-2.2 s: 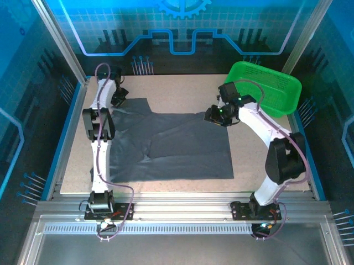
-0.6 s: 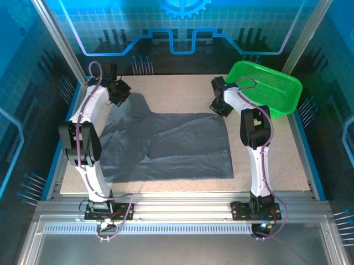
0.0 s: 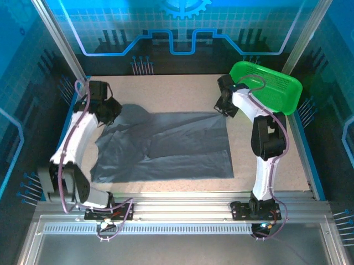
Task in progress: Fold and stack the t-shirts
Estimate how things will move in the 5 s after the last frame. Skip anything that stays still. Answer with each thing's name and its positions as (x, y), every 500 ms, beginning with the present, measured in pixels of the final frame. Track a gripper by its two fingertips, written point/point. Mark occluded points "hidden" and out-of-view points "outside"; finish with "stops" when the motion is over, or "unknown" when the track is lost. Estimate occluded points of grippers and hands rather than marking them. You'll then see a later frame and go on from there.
dark grey t-shirt: (159, 146) (161, 152) (162, 158) (162, 158) (162, 158) (162, 158) (165, 150) (168, 143) stops
robot's left gripper: (117, 112)/(117, 112) (101, 147)/(101, 147) (98, 163)/(98, 163) (101, 170)/(103, 167) (106, 151)/(110, 146) (113, 146)/(114, 143) (120, 135)/(122, 131) (127, 129)/(132, 123) (135, 148)/(142, 143) (146, 160)/(152, 155) (146, 153)/(150, 149)
robot's right gripper: (224, 113)/(224, 113) (227, 131)/(228, 131) (226, 143)/(226, 143) (227, 146)/(232, 149) (224, 143)/(225, 144) (218, 141)/(221, 142) (222, 130)/(225, 131) (213, 115)/(222, 119) (199, 119)/(208, 122) (198, 119)/(208, 122) (199, 123)/(208, 126)

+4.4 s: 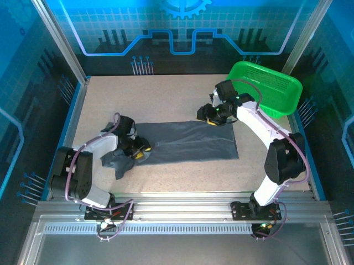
robot's left gripper: (143, 154)/(149, 149) (146, 154)/(151, 150) (147, 159)/(152, 155) (132, 152)/(136, 147) (130, 143)/(136, 136) (118, 150)/(124, 145) (117, 151)/(122, 147) (120, 149)/(122, 147) (117, 153)/(122, 149) (118, 153)/(122, 151) (121, 151)/(121, 151)
robot's right gripper: (198, 119)/(208, 122) (199, 122)/(208, 125) (197, 124)/(206, 127) (206, 135)/(213, 137) (210, 129)/(220, 130) (191, 126)/(201, 127) (189, 126)/(199, 128) (188, 126)/(198, 128) (188, 126)/(198, 128) (184, 124)/(193, 127) (182, 123)/(191, 126)

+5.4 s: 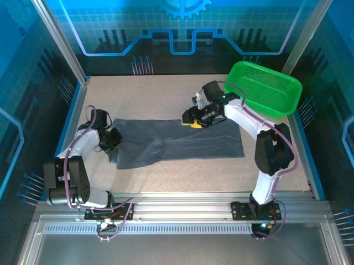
dark grey t-shirt: (174, 141) (176, 140) (176, 140) (176, 140) (181, 135) (184, 133) (187, 131) (188, 131) (187, 131) (186, 132) (182, 133)
robot's left gripper: (119, 144)/(119, 144) (117, 132)/(118, 132) (113, 133)/(115, 132) (134, 149)/(135, 147) (144, 130)/(146, 128) (170, 98)/(173, 94) (161, 105)/(166, 99) (167, 182)/(175, 177) (175, 187)/(181, 183) (178, 182)/(178, 182) (165, 185)/(165, 185)
robot's right gripper: (182, 123)/(191, 126) (183, 124)/(192, 127) (192, 128)/(200, 131) (219, 127)/(224, 128) (223, 142)/(229, 141) (199, 163)/(206, 164) (209, 150)/(219, 154) (217, 174)/(228, 175) (217, 174)/(222, 174) (217, 173)/(217, 173) (207, 179)/(207, 179)

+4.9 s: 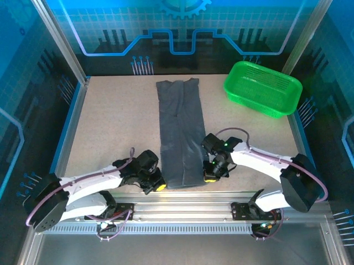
dark grey t-shirt: (182, 135) (181, 126) (181, 116) (181, 113) (181, 113) (181, 113) (180, 119) (178, 129) (176, 128) (176, 123) (176, 123)
robot's left gripper: (164, 186)/(164, 186) (166, 160)/(166, 160) (162, 124)/(162, 124) (161, 116)/(166, 109) (160, 151)/(166, 141) (162, 148)/(165, 143) (162, 146)/(162, 146) (157, 154)/(157, 153) (153, 136)/(153, 136) (155, 105)/(157, 98) (175, 142)/(180, 131)
robot's right gripper: (208, 180)/(208, 180) (206, 161)/(206, 161) (199, 122)/(199, 122) (194, 111)/(203, 115) (207, 134)/(217, 140) (201, 139)/(208, 144) (200, 138)/(200, 138) (200, 152)/(200, 152) (199, 133)/(199, 133) (193, 100)/(199, 106) (205, 117)/(214, 124)

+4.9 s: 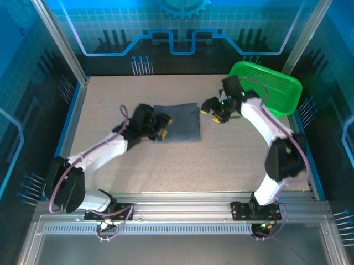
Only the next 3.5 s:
dark grey t-shirt: (176, 123) (176, 123) (160, 113) (119, 93) (111, 92) stops
robot's left gripper: (166, 131)/(170, 121) (188, 142)/(190, 131) (173, 125)/(173, 124) (124, 97)/(124, 96) (121, 105)/(121, 102) (112, 95)/(120, 78) (101, 147)/(121, 140) (103, 133)/(121, 128)
robot's right gripper: (203, 111)/(212, 118) (211, 123)/(219, 130) (213, 125)/(220, 132) (210, 123)/(217, 130) (206, 114)/(212, 121) (207, 93)/(220, 101) (232, 132)/(252, 132) (232, 130)/(251, 129)

